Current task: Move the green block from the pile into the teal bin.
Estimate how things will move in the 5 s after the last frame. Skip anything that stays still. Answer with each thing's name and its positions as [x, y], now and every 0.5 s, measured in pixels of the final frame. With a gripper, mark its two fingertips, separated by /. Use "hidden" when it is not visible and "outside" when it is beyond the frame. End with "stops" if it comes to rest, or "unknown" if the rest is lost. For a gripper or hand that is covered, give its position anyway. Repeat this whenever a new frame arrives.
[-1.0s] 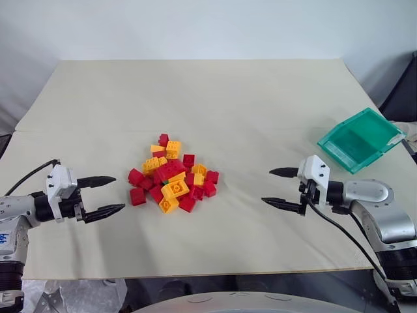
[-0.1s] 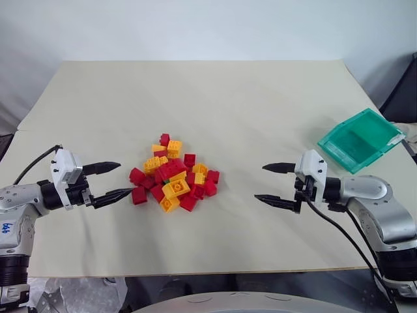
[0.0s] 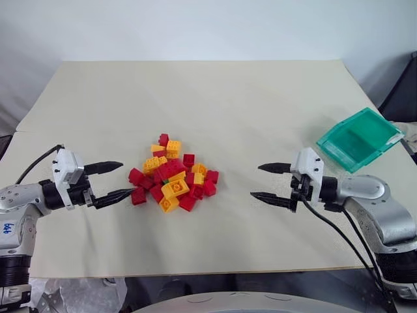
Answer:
green block: [169, 181] [169, 181] [169, 181] [169, 181] [169, 181] [172, 180] [175, 179] [177, 160] [177, 164] [178, 162] [180, 160]
pile of red and yellow blocks: [173, 176] [173, 176] [173, 176] [173, 176] [173, 176] [179, 175] [184, 175] [187, 170] stops
left gripper: [124, 164]/[136, 189] [121, 165]/[132, 192] [121, 167]/[132, 193] [134, 166]/[145, 192] [160, 166]/[167, 193] [171, 179]/[177, 195] [182, 192]/[186, 197] [178, 156]/[180, 158] [152, 153]/[157, 162] [157, 153]/[163, 171] [177, 152]/[181, 175]
right gripper: [257, 168]/[250, 194] [216, 175]/[209, 203] [199, 177]/[193, 207] [217, 167]/[211, 198] [243, 162]/[236, 194] [245, 160]/[235, 191] [246, 158]/[235, 188] [250, 158]/[237, 187] stops

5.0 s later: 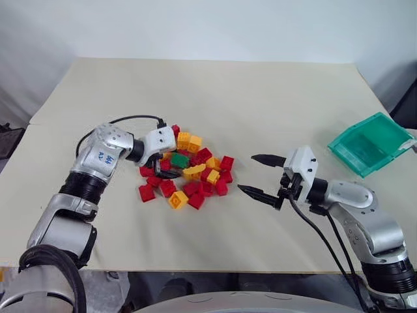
green block: [180, 160] [196, 158] [217, 152] [247, 165] [265, 168] [268, 169] [265, 168] [292, 159] [360, 135] [360, 143] hidden
left gripper: [177, 152]/[181, 175] [196, 149]/[201, 169] [216, 142]/[222, 160] [232, 146]/[236, 167] [225, 137]/[228, 163] [188, 142]/[192, 170] [173, 149]/[180, 178] [179, 149]/[189, 177] [208, 140]/[217, 169] [220, 136]/[229, 164] [177, 140]/[189, 164]
right gripper: [251, 156]/[237, 186] [266, 154]/[250, 182] [285, 151]/[266, 176] [315, 157]/[292, 181] [340, 168]/[315, 191] [328, 161]/[306, 183] [273, 153]/[261, 171] [292, 151]/[284, 165] [360, 128]/[351, 136] [377, 119]/[364, 133] [324, 125]/[303, 149]

